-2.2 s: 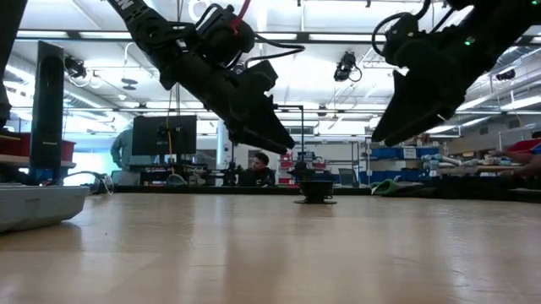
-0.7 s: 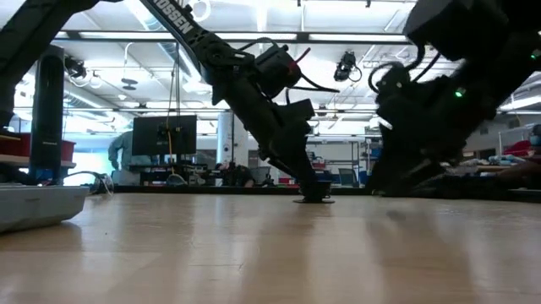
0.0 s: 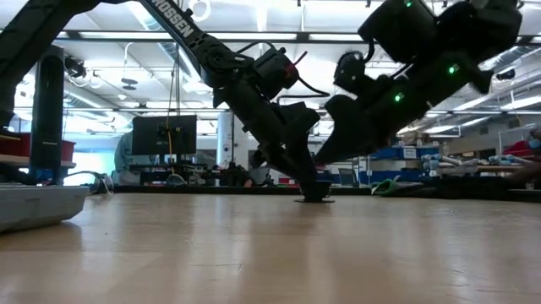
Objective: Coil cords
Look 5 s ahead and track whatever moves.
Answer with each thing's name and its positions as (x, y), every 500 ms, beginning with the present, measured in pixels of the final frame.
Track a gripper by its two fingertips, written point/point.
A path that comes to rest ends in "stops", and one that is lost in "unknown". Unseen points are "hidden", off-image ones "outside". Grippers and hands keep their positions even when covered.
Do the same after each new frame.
black cord spool: (315, 192) (315, 192) (315, 192) (315, 192) (315, 193) (315, 193) (315, 193) (314, 193) (308, 192) (294, 190) (276, 188)
thin black cord: (315, 191) (315, 191) (315, 191) (315, 191) (314, 192) (314, 192) (314, 192) (313, 192) (311, 190) (332, 192) (369, 197)
robot's left gripper: (307, 181)/(316, 177) (306, 181)/(316, 178) (307, 180)/(317, 177) (307, 181)/(315, 178) (311, 178)/(318, 173) (305, 184)/(311, 182) (306, 182)/(313, 182) (301, 185)/(311, 184) (298, 184)/(310, 185) (291, 184)/(302, 186) (285, 187)/(297, 189)
robot's right gripper: (316, 162)/(326, 162) (306, 169)/(312, 168) (298, 170)/(304, 169) (298, 171)/(298, 171) (313, 185)/(313, 184) (313, 180)/(313, 180) (312, 180)/(312, 180) (312, 180)/(312, 180) (319, 172)/(319, 172) (447, 169)/(447, 169) outside

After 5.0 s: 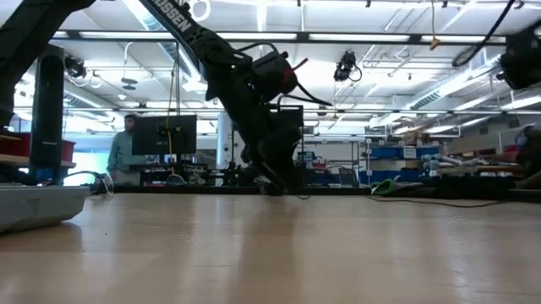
black cord spool: (275, 188) (262, 188) (260, 188) (260, 188) (260, 188) (261, 189) (265, 191) stops
thin black cord: (372, 198) (367, 197) (372, 198) (377, 199) (377, 199) (376, 199) (371, 198) (367, 198) (365, 198) stops
robot's left gripper: (285, 187)/(297, 189) (290, 155)/(302, 154) (272, 147)/(286, 149) (250, 156)/(264, 160) (248, 175)/(263, 178) (248, 183)/(264, 184) (256, 176)/(270, 180) (250, 171)/(264, 173) (257, 168)/(272, 169) (258, 168)/(272, 169) (252, 174)/(264, 175)
robot's right gripper: outside (499, 122)/(499, 126) (411, 103)/(416, 112) (362, 139)/(374, 141) (357, 136)/(369, 139) (355, 135)/(366, 137) (358, 131)/(367, 134) (365, 123)/(372, 128) (305, 144)/(310, 143) (300, 187)/(302, 179) (315, 187)/(315, 187)

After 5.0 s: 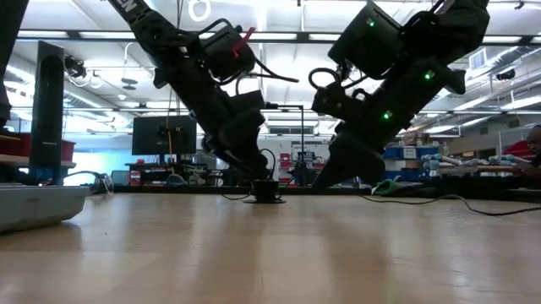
thin black cord: (362, 197) (361, 196) (360, 196) (361, 196) (364, 197) (370, 196) (398, 187) (400, 200) (393, 207) stops
robot's left gripper: (252, 174)/(264, 175) (252, 175)/(264, 176) (255, 178)/(267, 179) (259, 184)/(272, 185) (259, 184)/(271, 186) (257, 185)/(270, 187) (255, 186)/(268, 187) (256, 186)/(269, 187) (258, 177)/(269, 176) (273, 169)/(283, 162) (257, 169)/(270, 170)
robot's right gripper: (315, 187)/(315, 187) (292, 165)/(292, 164) (298, 176)/(298, 168) (304, 185)/(304, 180) (318, 194)/(318, 189) (391, 193)/(391, 192) outside outside (537, 137)/(534, 139) (490, 129)/(489, 130) (487, 141)/(486, 142)

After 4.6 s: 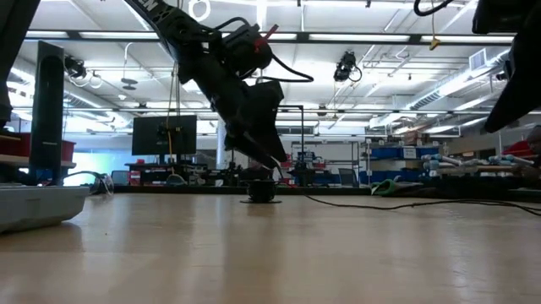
thin black cord: (392, 207) (392, 207) (392, 207) (392, 207) (392, 207) (392, 207) (398, 204) (411, 199) (418, 197) (418, 199) (418, 201)
robot's left gripper: (274, 167)/(284, 161) (255, 171)/(267, 172) (254, 178)/(264, 178) (255, 183)/(265, 185) stops
robot's right gripper: (488, 129)/(488, 130) (487, 145)/(486, 146) (473, 154)/(474, 155) (364, 142)/(367, 142) (314, 137)/(321, 138) (279, 169)/(290, 168) (273, 170)/(274, 170) (309, 178)/(309, 178) (465, 187)/(465, 187) (528, 177)/(528, 177) (433, 149)/(440, 150)

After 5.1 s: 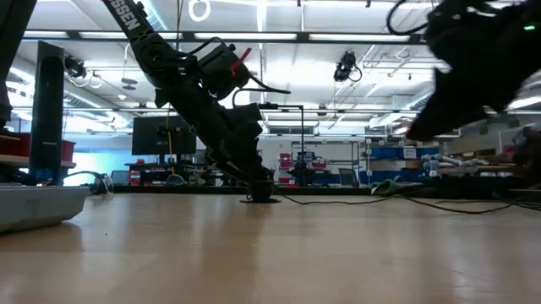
thin black cord: (418, 202) (418, 202) (420, 199) (435, 198) (440, 199) (427, 203) (427, 203) (427, 203) (432, 201) (451, 200) (451, 204)
robot's right gripper: (410, 139)/(419, 140) (288, 166)/(299, 164) (276, 202)/(279, 201) (409, 217)/(409, 217) outside (490, 146)/(493, 149) (336, 175)/(348, 170) (258, 200)/(269, 201) (288, 216)/(288, 216) (456, 211)/(456, 211) outside

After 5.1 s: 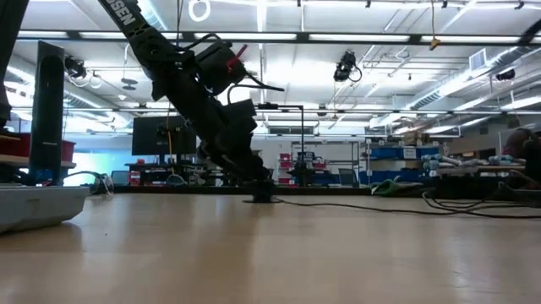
black cord spool: (262, 191) (268, 192) (268, 192) (268, 192) (267, 192) (262, 191) (258, 191) (258, 191) (258, 191) (258, 191) (301, 186)
robot's right gripper: outside (489, 154)/(493, 156) (347, 144)/(357, 144) (289, 139)/(299, 142) (265, 191)/(273, 193) (293, 211)/(293, 211) outside (492, 141)/(492, 141) (300, 159)/(305, 160) (237, 201)/(248, 199) (309, 229)/(309, 228)

